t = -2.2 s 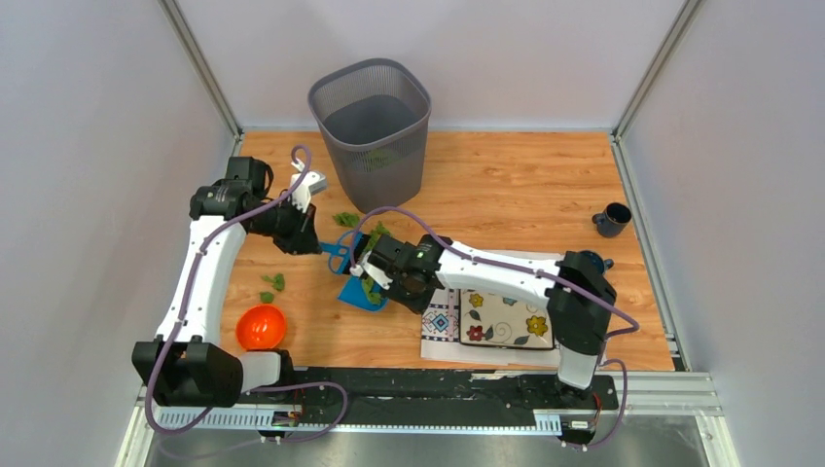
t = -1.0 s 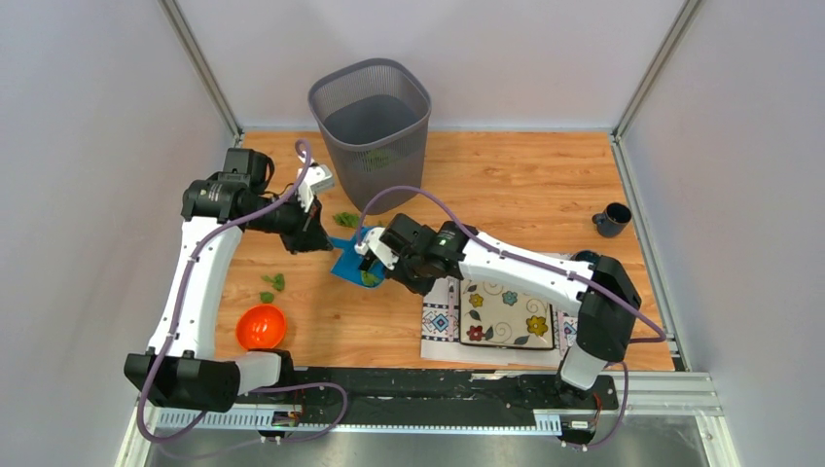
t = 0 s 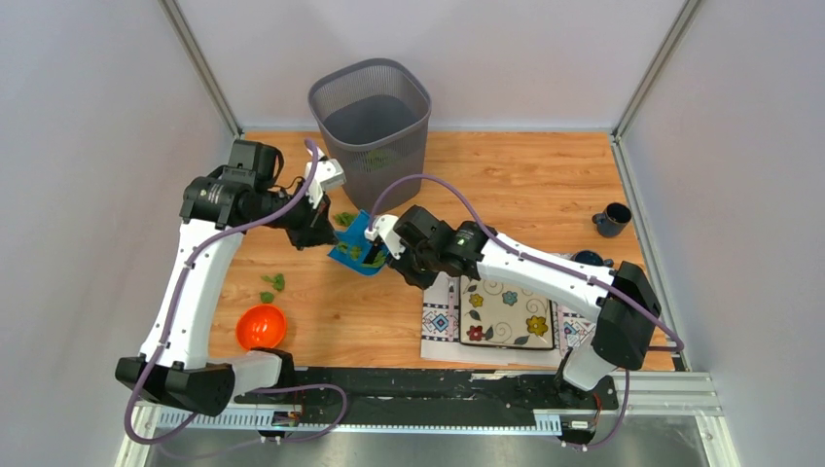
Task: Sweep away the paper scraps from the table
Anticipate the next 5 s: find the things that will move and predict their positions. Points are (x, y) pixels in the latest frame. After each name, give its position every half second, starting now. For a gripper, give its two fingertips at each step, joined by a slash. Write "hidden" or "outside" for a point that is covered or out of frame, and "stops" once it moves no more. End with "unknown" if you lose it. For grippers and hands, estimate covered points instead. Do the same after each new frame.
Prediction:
blue dustpan: (361, 246) (370, 240) (370, 203) (356, 162) (383, 75) (369, 44) (367, 37) (366, 40) (391, 155) (401, 210) (400, 251)
blue hand brush: (355, 239) (365, 196) (285, 160) (304, 241) (312, 251) (312, 252) (312, 252) (308, 239) (326, 201) (341, 216) (335, 252)
long green paper scrap: (358, 254) (367, 246) (365, 212) (351, 172) (369, 88) (364, 60) hidden hidden hidden hidden hidden
robot's left gripper: (340, 240)/(340, 240) (336, 204)/(336, 204) (271, 171)/(271, 171) (290, 244)/(290, 244) (299, 254)/(299, 254) (299, 255)/(299, 255) (298, 254)/(298, 254) (295, 246)/(295, 246) (310, 204)/(310, 204) (321, 211)/(321, 211) (317, 252)/(317, 252)
robot's right gripper: (410, 281)/(411, 278) (414, 277)/(416, 274) (416, 247)/(419, 244) (406, 206)/(408, 203) (421, 130)/(424, 128) (422, 71)/(423, 68) (424, 55)/(423, 53) (427, 70)/(429, 67) (436, 206)/(438, 203) (448, 262)/(449, 258) (444, 280)/(446, 277)

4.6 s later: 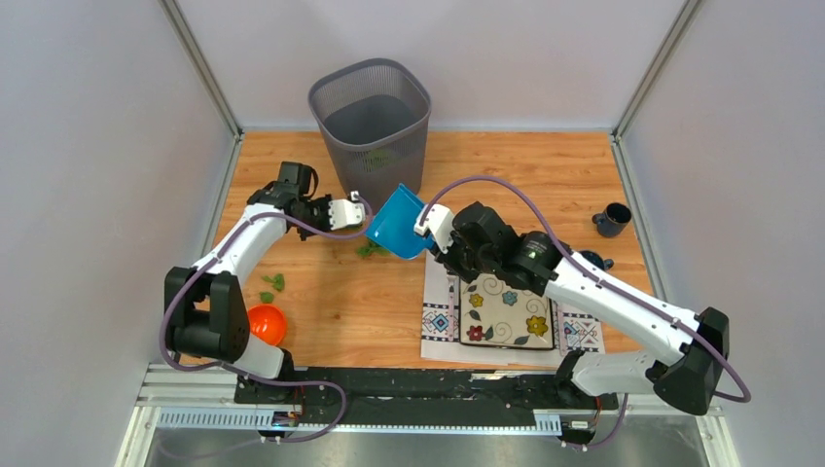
blue dustpan: (404, 224) (398, 260) (393, 306) (377, 297) (368, 292) (362, 262) (355, 181) (369, 94) (373, 47) (354, 55) (374, 62)
blue hand brush: (346, 219) (331, 264) (324, 253) (325, 273) (345, 275) (317, 259) (306, 262) (311, 265) (314, 265) (314, 266) (328, 258)
green paper scrap: hidden hidden (339, 275) (339, 275) hidden (367, 259) (364, 192) hidden hidden (367, 66) hidden
robot's left gripper: (323, 226)/(323, 226) (313, 266)/(313, 266) (308, 250)/(308, 250) (313, 269)/(313, 269) (327, 268)/(327, 268) (290, 243)/(290, 243) (290, 262)/(290, 262) (295, 264)/(295, 264) (297, 264)/(297, 264) stops
robot's right gripper: (447, 265)/(448, 262) (445, 294)/(447, 291) (441, 323)/(442, 320) (421, 310)/(422, 307) (416, 307)/(417, 304) (420, 291)/(421, 288) (405, 209)/(406, 205) (429, 157)/(431, 154) (423, 83)/(424, 80) (408, 75)/(407, 73) (417, 71)/(417, 68)

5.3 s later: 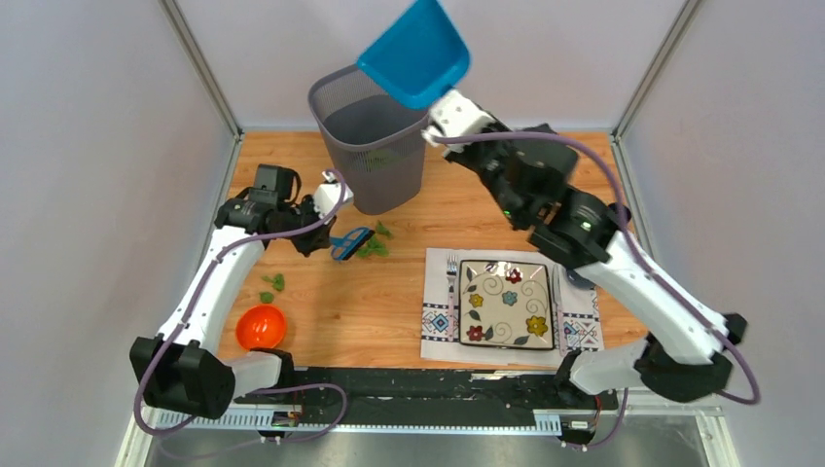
blue dustpan: (416, 55) (463, 189) (430, 239) (397, 308) (388, 304) (380, 300) (373, 283) (365, 210) (396, 74) (378, 46) (368, 56)
blue hand brush: (349, 244) (368, 234) (357, 251) (346, 246) (348, 250) (350, 254) (347, 256) (321, 258) (325, 265) stops
green paper scrap: (373, 246) (370, 249) (359, 262) (353, 280) (360, 287) (368, 293) (370, 285) (365, 221) (398, 97) (388, 59) hidden
small green paper scrap: (382, 231) (382, 234) (383, 248) (385, 258) hidden hidden hidden (385, 258) stops
robot's left gripper: (328, 243)/(328, 243) (356, 231)/(356, 231) (341, 261)/(341, 261) (325, 248)/(325, 248) (324, 267)/(324, 267) (337, 276)/(337, 276) (327, 251)/(327, 251) (303, 257)/(303, 257) (308, 264)/(308, 264) stops
robot's right gripper: (457, 113)/(461, 109) (501, 241)/(504, 239) (467, 283)/(469, 280) (449, 333)/(450, 330) (431, 319)/(432, 316) (416, 312)/(417, 309) (424, 313)/(425, 310) (422, 250)/(423, 247) (440, 122)/(442, 119) (430, 76)/(432, 73) (423, 64)/(423, 62)

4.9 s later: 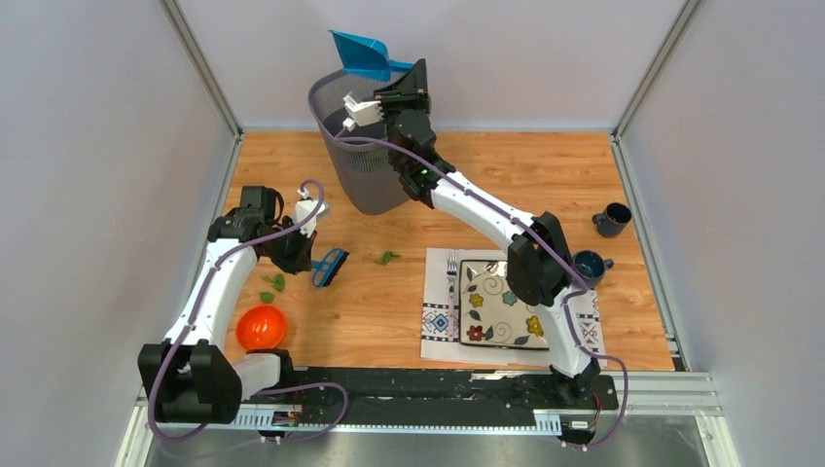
blue dustpan: (365, 57) (391, 54) (411, 188) (420, 273) (417, 277) (408, 268) (400, 258) (392, 209) (387, 135) (383, 53) (362, 66)
blue hand brush: (329, 267) (334, 265) (341, 256) (349, 251) (351, 240) (351, 227) (350, 213) (335, 231) (322, 256) stops
small green paper scrap: (385, 258) (385, 258) (385, 258) (385, 258) (385, 258) (385, 257) (384, 257) (384, 217) (384, 154) hidden hidden
robot's left gripper: (310, 267)/(310, 267) (313, 267)/(313, 267) (324, 255)/(324, 255) (333, 249)/(333, 249) (345, 243)/(345, 243) (364, 254)/(364, 254) (349, 221)/(349, 221) (305, 240)/(305, 240) (309, 258)/(309, 258) stops
robot's right gripper: (423, 67)/(422, 64) (440, 76)/(442, 72) (452, 234)/(454, 231) (460, 305)/(462, 302) (456, 300)/(458, 298) (443, 291)/(444, 288) (441, 288)/(442, 285) (444, 258)/(446, 255) (434, 182)/(437, 179) (435, 100)/(437, 97) (421, 74)/(420, 72)

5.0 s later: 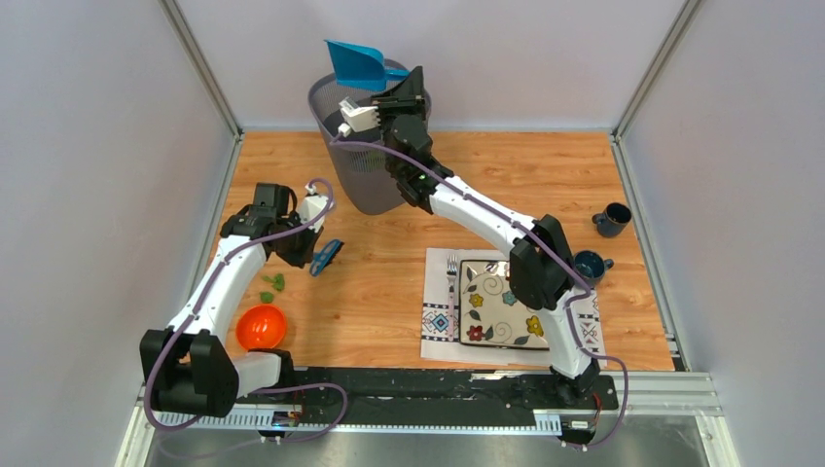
blue dustpan: (361, 67) (373, 94) (373, 177) (366, 268) (367, 272) stops
blue hand brush: (325, 257) (325, 254) (321, 249) (319, 247) (332, 257) (346, 267) stops
robot's left gripper: (311, 259)/(311, 259) (311, 260)/(311, 260) (309, 250)/(309, 250) (299, 241)/(299, 241) (306, 242)/(306, 242) (327, 245)/(327, 245) (341, 275)/(341, 276) (372, 275)/(381, 303) (313, 240)/(335, 252) (292, 250)/(318, 255) (294, 259)/(321, 264)
robot's right gripper: (420, 74)/(420, 71) (429, 68)/(431, 65) (406, 233)/(408, 229) (412, 308)/(413, 306) (390, 317)/(409, 289) (411, 273)/(439, 242) (445, 259)/(478, 235) (460, 249)/(495, 230) (509, 213)/(547, 212) (521, 217)/(558, 220) (523, 221)/(560, 223)

